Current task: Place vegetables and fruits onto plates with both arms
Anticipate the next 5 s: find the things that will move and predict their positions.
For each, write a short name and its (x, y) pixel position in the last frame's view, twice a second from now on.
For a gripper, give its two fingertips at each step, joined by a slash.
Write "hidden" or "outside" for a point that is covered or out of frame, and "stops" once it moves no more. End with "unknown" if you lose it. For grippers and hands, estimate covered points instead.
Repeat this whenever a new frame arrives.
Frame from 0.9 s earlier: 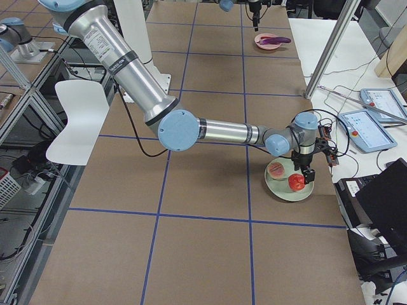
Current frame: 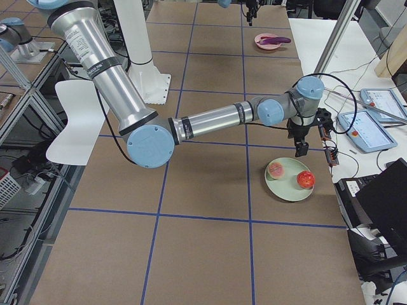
robot's left gripper: (254, 20)/(250, 27) (247, 6)/(242, 13) (239, 3)/(235, 9) (233, 0)/(229, 8) outside/(226, 0) stops
robot's right gripper: (290, 140)/(297, 157) (265, 143)/(269, 162) (250, 155)/(252, 176) (241, 164)/(242, 185) (235, 167)/(235, 188) (234, 165)/(232, 187) (232, 179)/(231, 202) (230, 187)/(230, 209) (229, 189)/(230, 211) (228, 186)/(228, 209) (228, 186)/(227, 208)

